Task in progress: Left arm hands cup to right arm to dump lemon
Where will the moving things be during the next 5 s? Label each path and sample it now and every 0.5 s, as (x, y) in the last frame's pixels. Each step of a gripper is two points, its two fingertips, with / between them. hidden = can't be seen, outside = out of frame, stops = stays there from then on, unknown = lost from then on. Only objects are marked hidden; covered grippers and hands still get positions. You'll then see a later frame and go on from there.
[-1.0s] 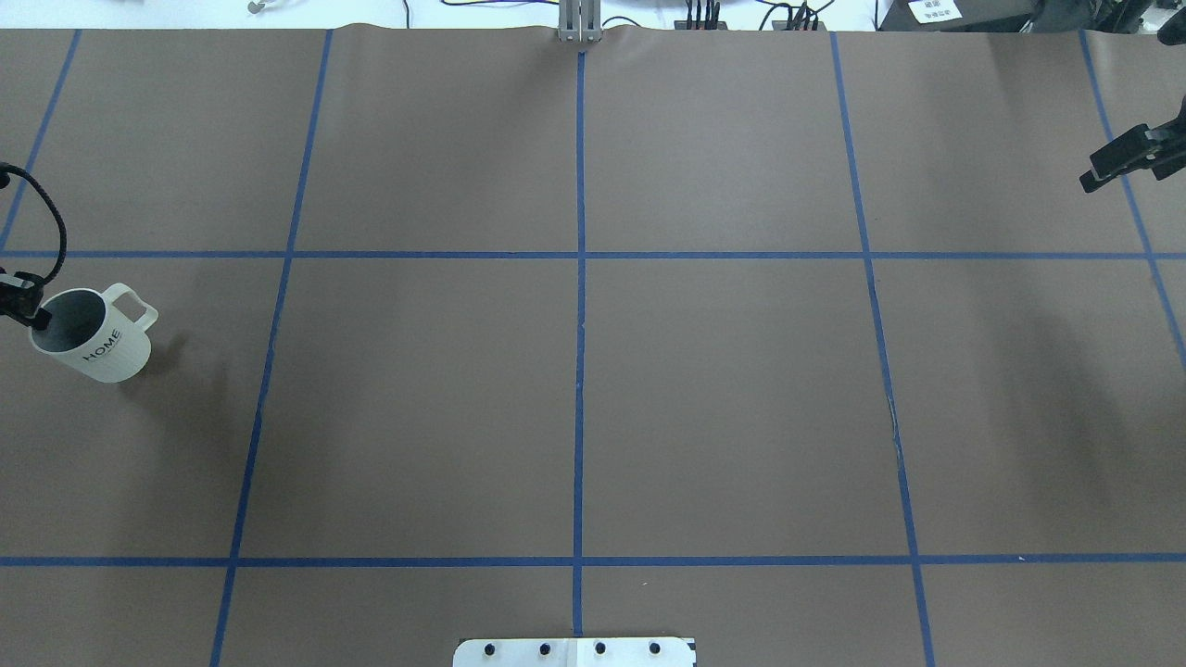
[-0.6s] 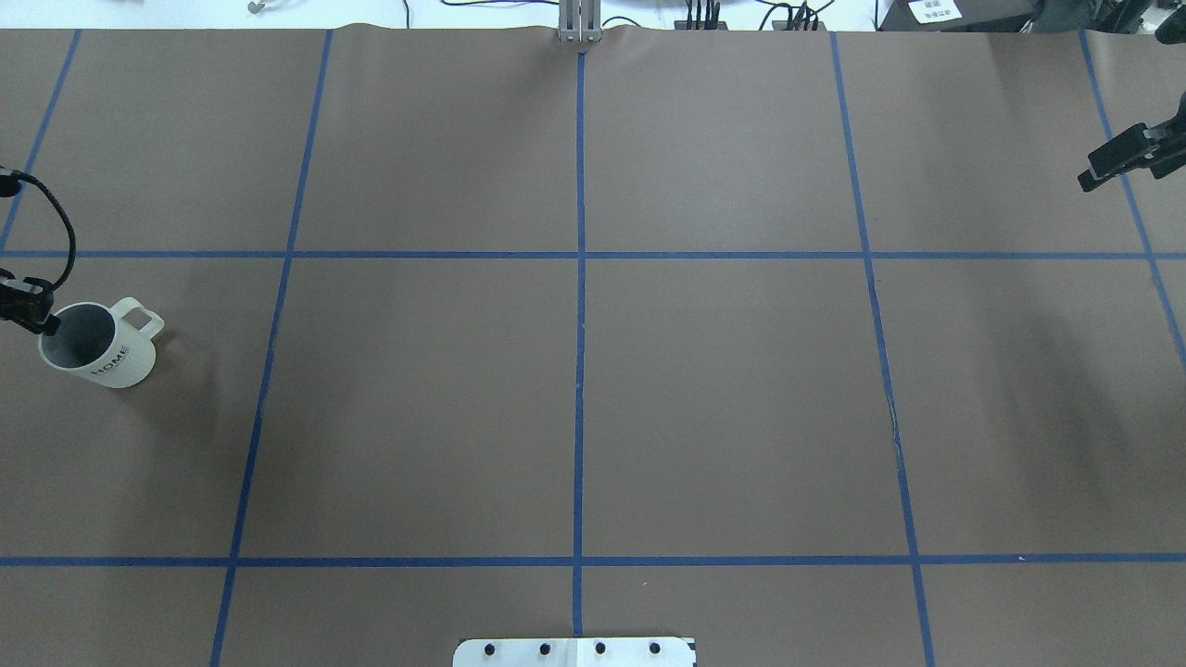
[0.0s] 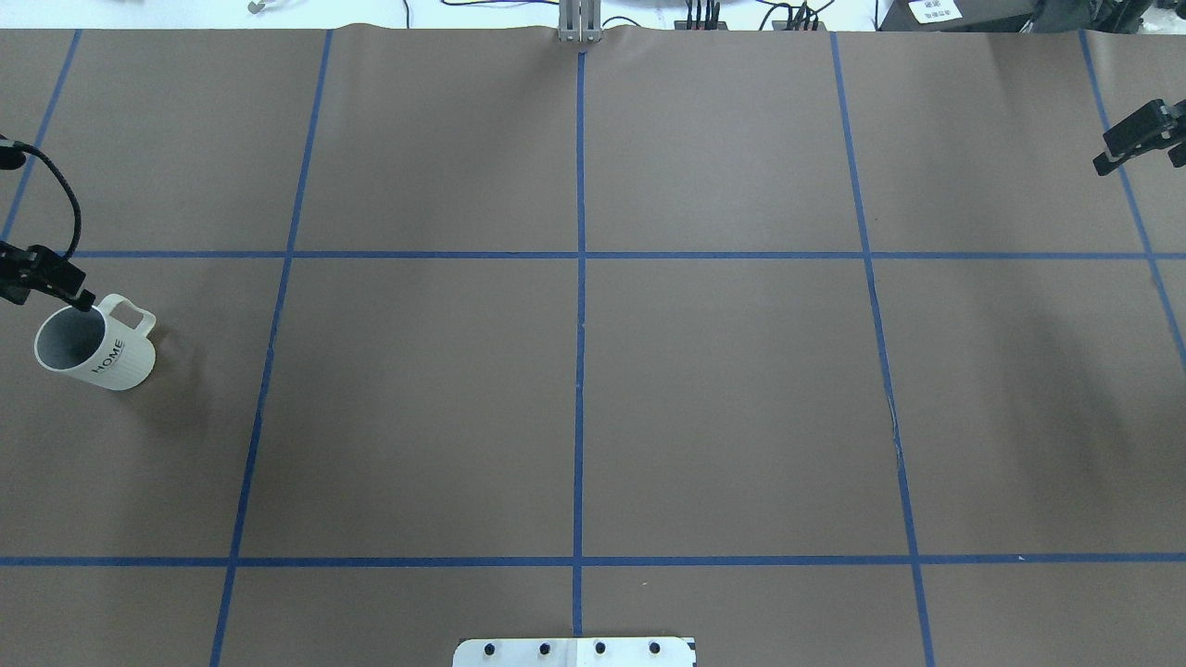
robot's left gripper: (31, 296)/(84, 303) outside outside outside outside outside outside outside outside outside outside
robot's right gripper: (1102, 169)/(1171, 161) (1180, 164)/outside outside outside outside outside outside outside outside outside outside

